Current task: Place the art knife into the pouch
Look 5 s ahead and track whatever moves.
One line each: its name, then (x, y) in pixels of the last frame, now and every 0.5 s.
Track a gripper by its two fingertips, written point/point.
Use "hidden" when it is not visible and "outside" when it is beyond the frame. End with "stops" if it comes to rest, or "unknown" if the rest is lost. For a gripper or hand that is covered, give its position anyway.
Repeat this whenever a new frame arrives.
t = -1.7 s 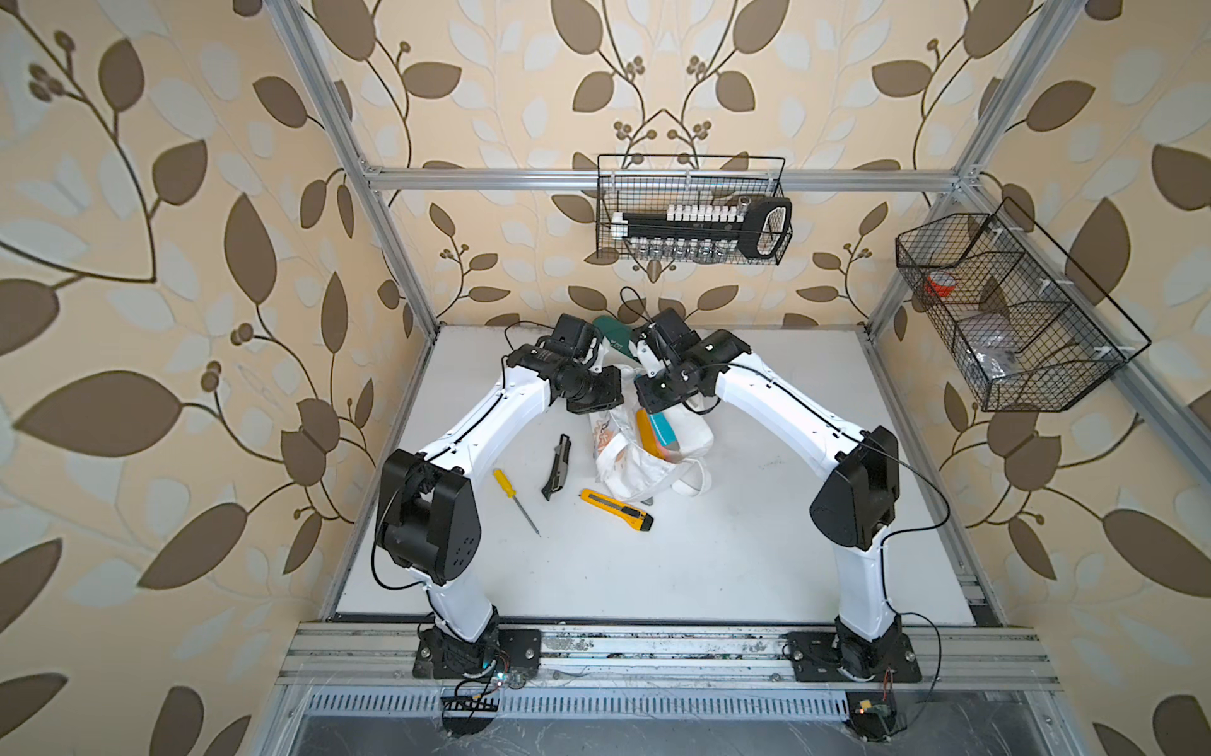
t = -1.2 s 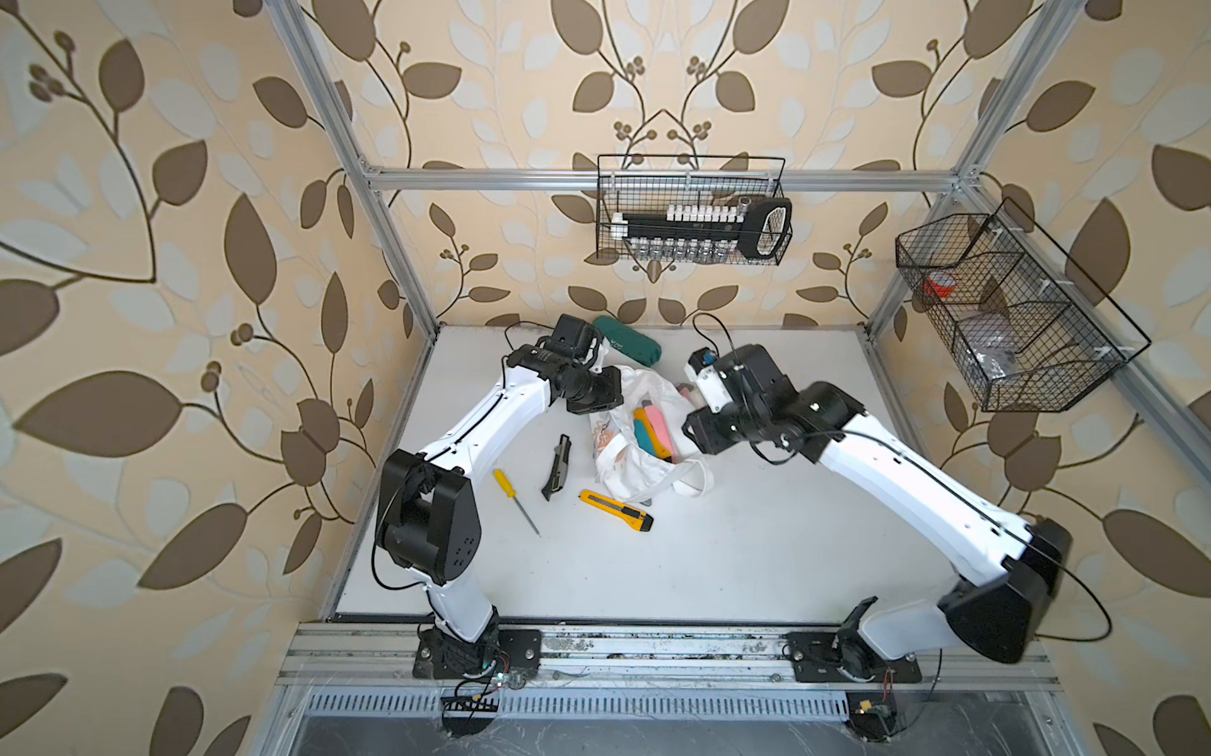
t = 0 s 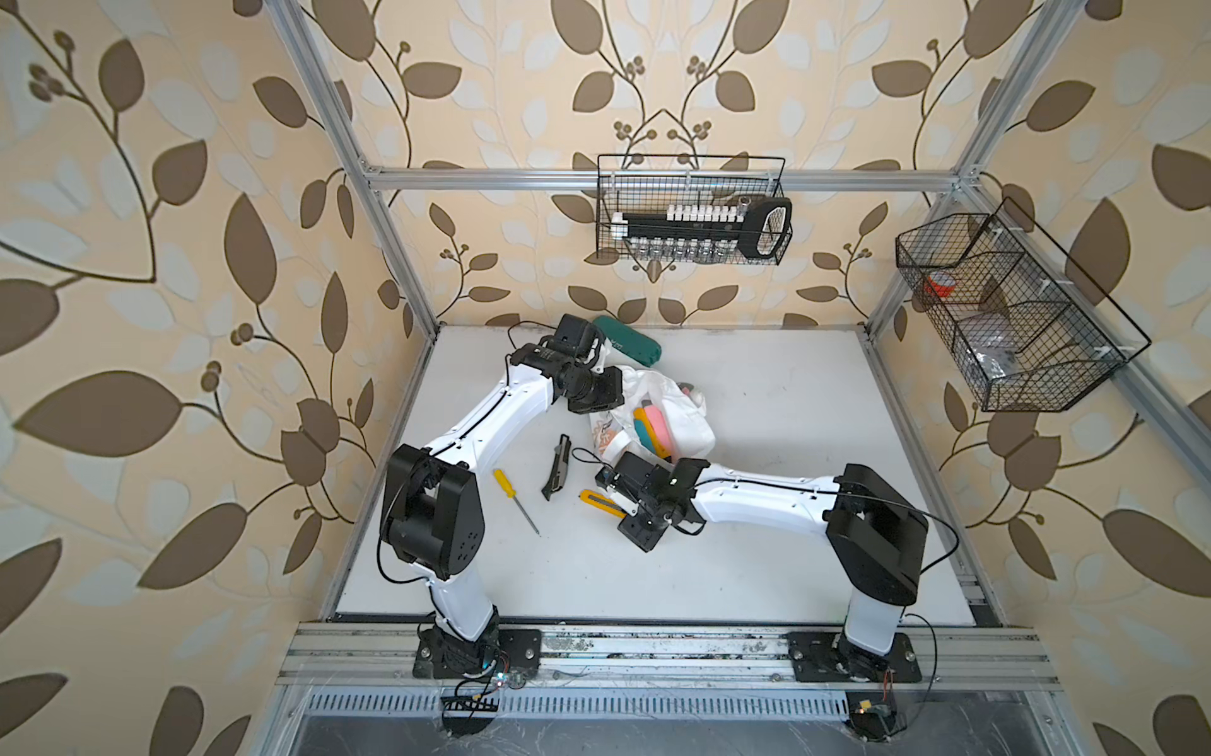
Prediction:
yellow and black utility knife: (615, 508) (615, 508) (616, 511) (617, 512) (617, 512) (618, 513) (636, 501) (663, 462) (671, 421) (660, 426) (654, 427)
robot's right gripper: (630, 537)/(647, 515) (635, 530)/(651, 509) (632, 539)/(645, 522) (625, 546)/(640, 525) (623, 542)/(638, 524) (623, 538)/(635, 524) (650, 538)/(663, 523) (687, 506)/(703, 492) (677, 453)/(693, 445) (673, 439)/(701, 430) (626, 534)/(657, 516)

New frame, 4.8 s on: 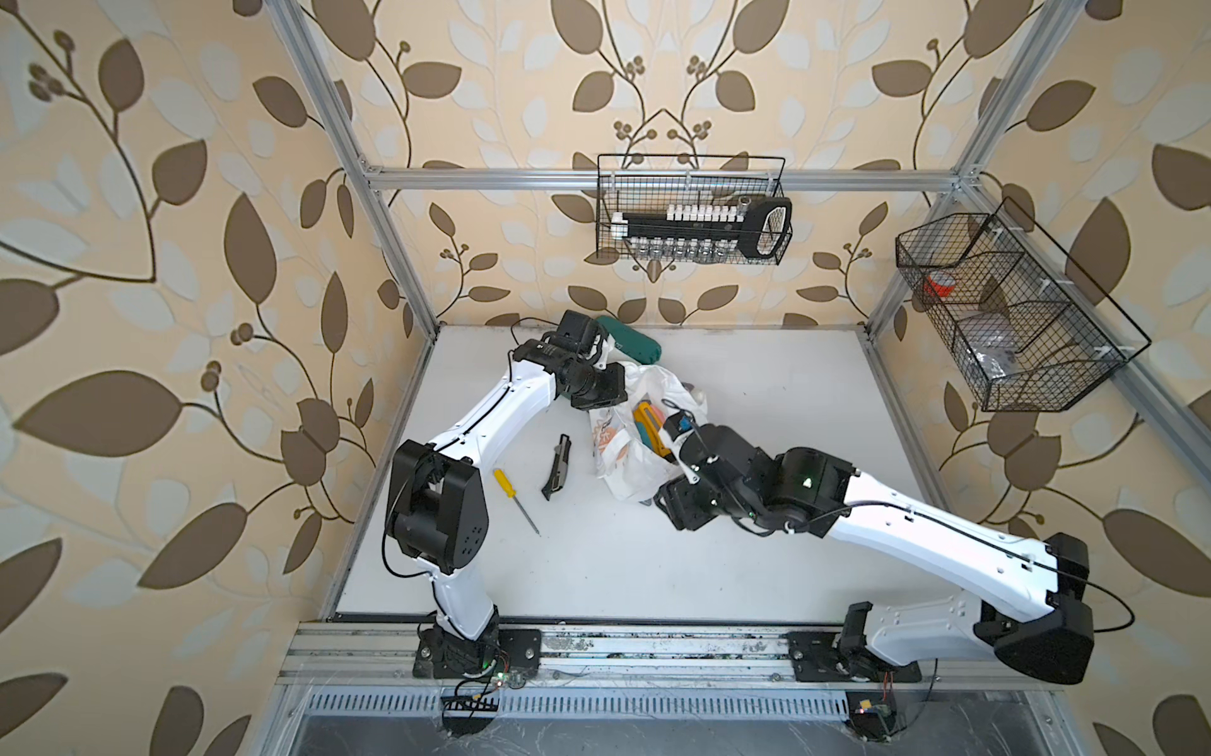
white cloth pouch: (649, 433) (649, 420) (647, 404) stops
black utility knife: (556, 467) (556, 467) (556, 467) hidden hidden hidden hidden (611, 524) (611, 528) stops
robot's left gripper: (624, 398)/(626, 398) (621, 382)/(622, 382) (617, 370)/(618, 369) stops
robot's right gripper: (657, 499)/(688, 482) (588, 545)/(618, 527) (565, 499)/(594, 485) (551, 489)/(579, 476) (546, 481)/(575, 469) (549, 478)/(571, 469) (567, 489)/(582, 482) (611, 523)/(625, 513) (628, 524)/(647, 511) (626, 553)/(649, 530) (623, 544)/(643, 520)

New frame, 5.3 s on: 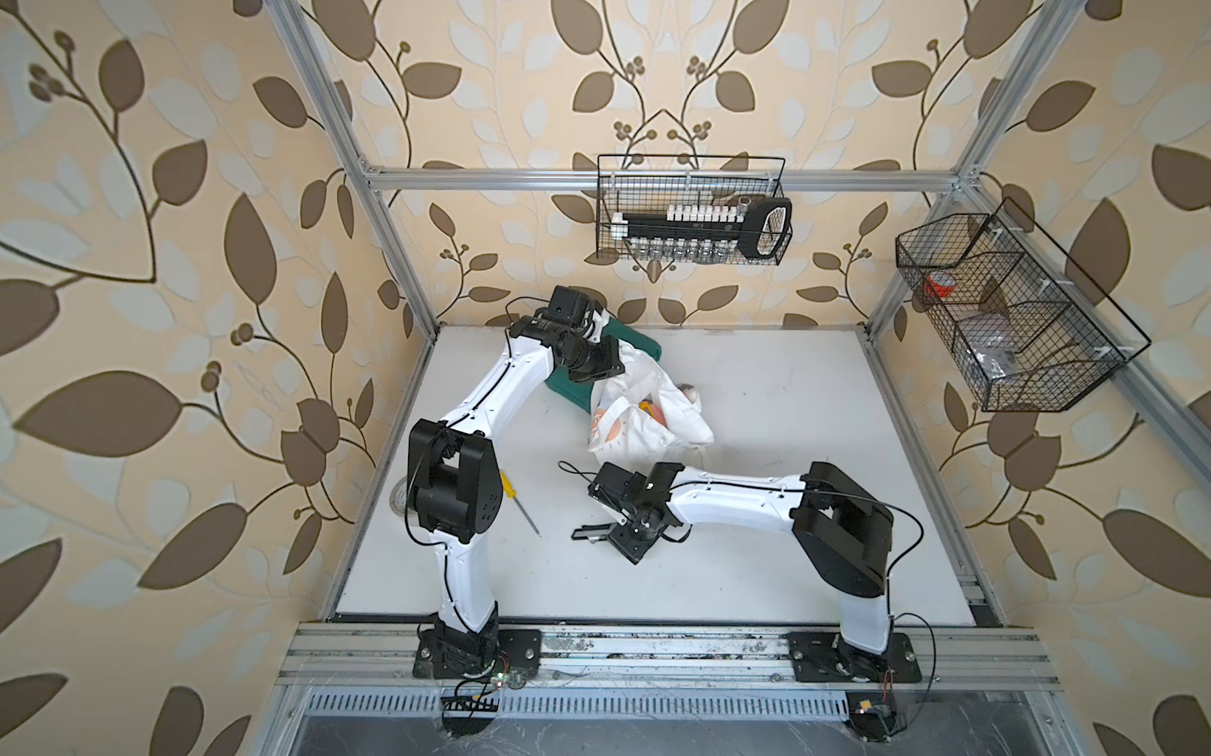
white cloth pouch: (647, 406) (647, 406) (647, 407) (647, 411) (647, 415) (646, 423) (647, 427) (649, 427) (659, 414) (678, 389) (692, 384)
yellow and black utility knife: (651, 412) (651, 412) (651, 412) (652, 413) (653, 414) (653, 417) (653, 420) (653, 420) (660, 420) (675, 420) (683, 423)
black utility knife: (605, 535) (610, 536) (616, 533) (630, 512) (647, 479) (667, 412) (653, 408) (645, 413) (652, 413) (673, 408) (680, 416)
robot's left gripper: (620, 369)/(622, 369) (620, 369)/(622, 369) (620, 369)/(622, 369) (619, 369)/(620, 368) (619, 369)/(620, 369) (619, 372)/(620, 372) (617, 380)/(618, 379) (616, 379)/(617, 378) (615, 380)/(616, 380) (627, 341)/(628, 341) (649, 335)/(650, 335)
robot's right gripper: (624, 552)/(644, 528) (623, 558)/(643, 533) (621, 546)/(635, 528) (635, 549)/(645, 537) (658, 500)/(671, 488) (679, 433)/(694, 425) (650, 408)/(664, 402) (678, 415)/(714, 400) (669, 421)/(695, 415) (710, 360)/(712, 359) (746, 347)/(748, 347)

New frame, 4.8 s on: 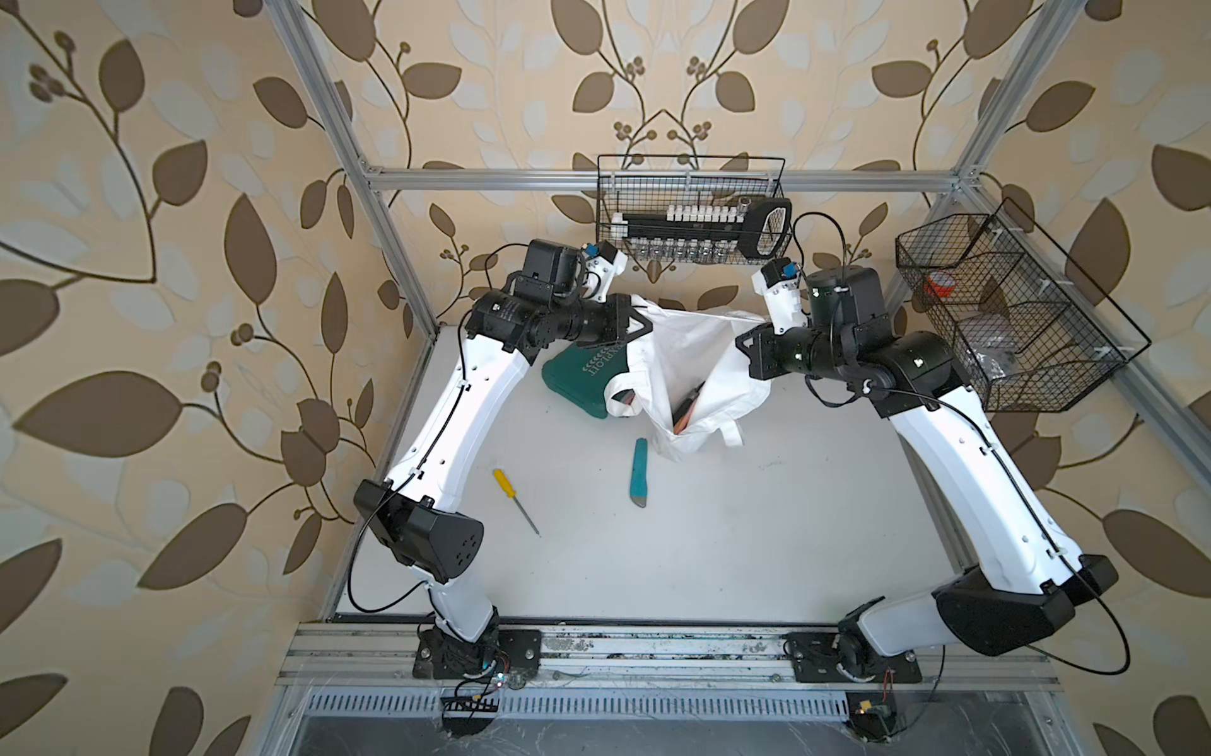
white cloth pouch: (689, 374) (708, 397) (708, 406) (708, 416) (711, 418) (716, 417) (719, 420) (720, 420) (722, 421) stops
black utility knife: (685, 404) (708, 425) (711, 428) (714, 430) hidden hidden hidden hidden hidden (719, 427) (719, 427)
robot's left gripper: (646, 325)/(647, 325) (663, 350)/(664, 349) (652, 383)/(654, 383) (665, 381)/(666, 381) (667, 384)/(669, 383) (596, 372)/(623, 364) (593, 439)/(621, 433) (616, 471)/(643, 469) (627, 466)/(654, 465) (624, 459)/(649, 461) (622, 460)/(643, 463)
robot's right gripper: (739, 341)/(740, 341) (759, 350)/(760, 350) (761, 370)/(794, 370) (751, 389)/(788, 388) (755, 396)/(757, 396) (791, 397)/(793, 397) (790, 396)/(791, 396) stops

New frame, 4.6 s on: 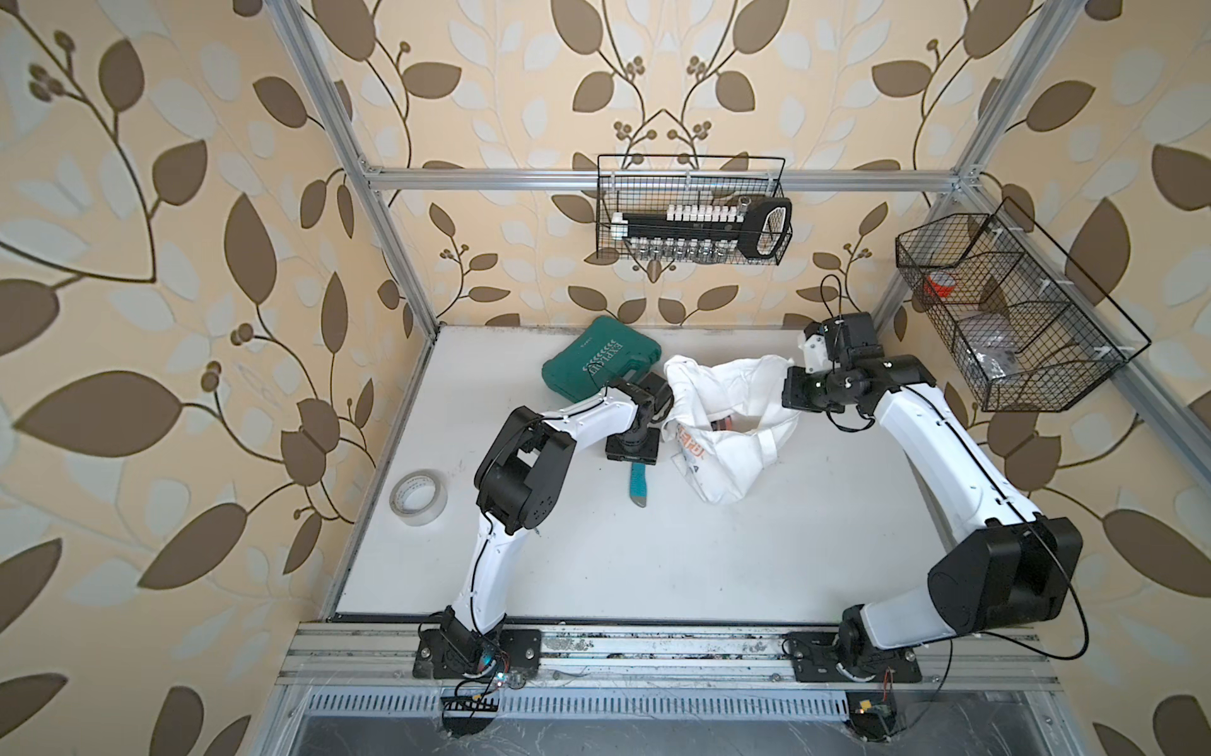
teal art knife: (640, 472) (636, 472) (632, 474) (624, 465) (640, 423) (661, 423) (656, 466) stops
robot's left gripper: (623, 459)/(647, 462) (623, 460)/(643, 463) (629, 462)/(641, 464) (623, 456)/(635, 457) (620, 412)/(635, 414) (681, 355)/(698, 358) (673, 378)/(692, 382) (623, 446)/(648, 455) (634, 461)/(660, 472) (637, 473)/(660, 483) (644, 478)/(659, 485)

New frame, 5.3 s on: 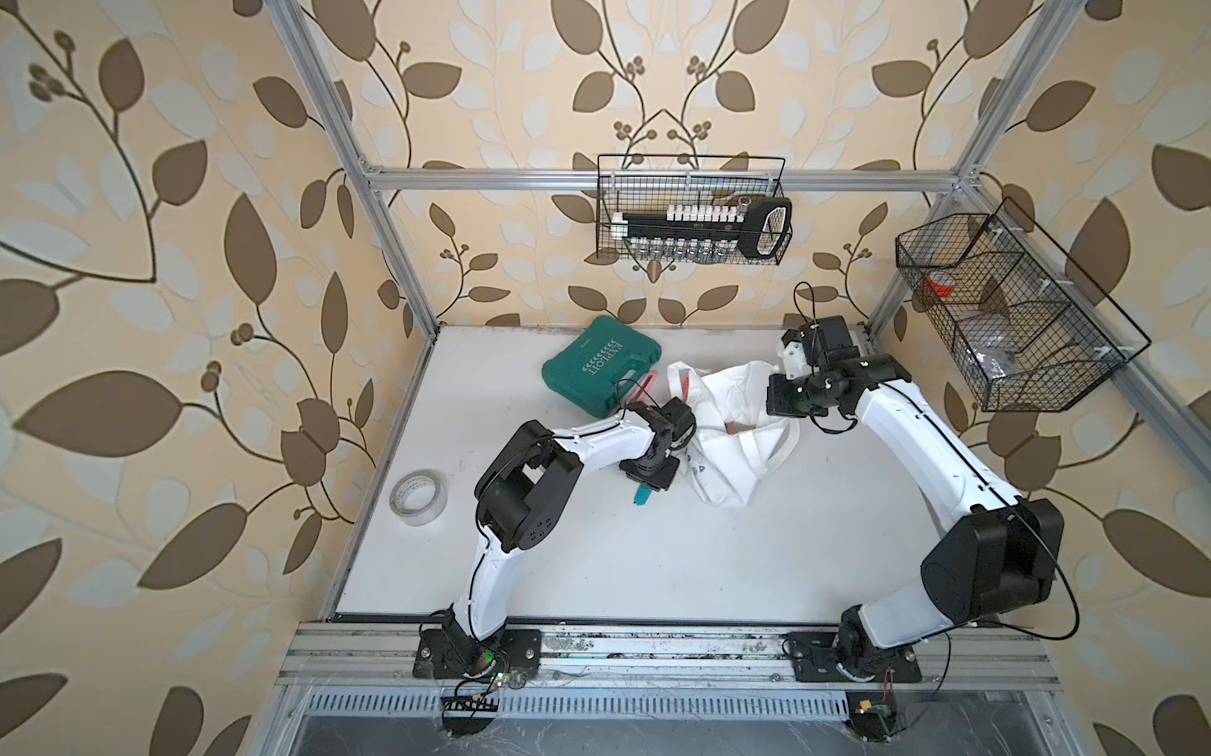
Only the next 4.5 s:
teal art knife: (655, 472) (673, 459) (694, 445) (715, 429) (734, 415) (740, 410) hidden hidden hidden hidden
robot's left gripper: (645, 480)/(657, 485) (637, 459)/(649, 465) (671, 435)/(683, 442) (708, 431)/(719, 439) (725, 416)/(736, 424) (729, 413)/(740, 421) (733, 403)/(754, 417) (645, 383)/(671, 391) (631, 371)/(655, 378) (659, 385)/(679, 397)
robot's right gripper: (767, 404)/(769, 404) (767, 404)/(768, 404) (767, 404)/(768, 404) (766, 415)/(767, 415) (768, 420)/(769, 420) (759, 431)/(760, 431) (759, 432)/(760, 432) (780, 430)/(781, 430) (796, 439)/(797, 439) (790, 441)/(791, 441)

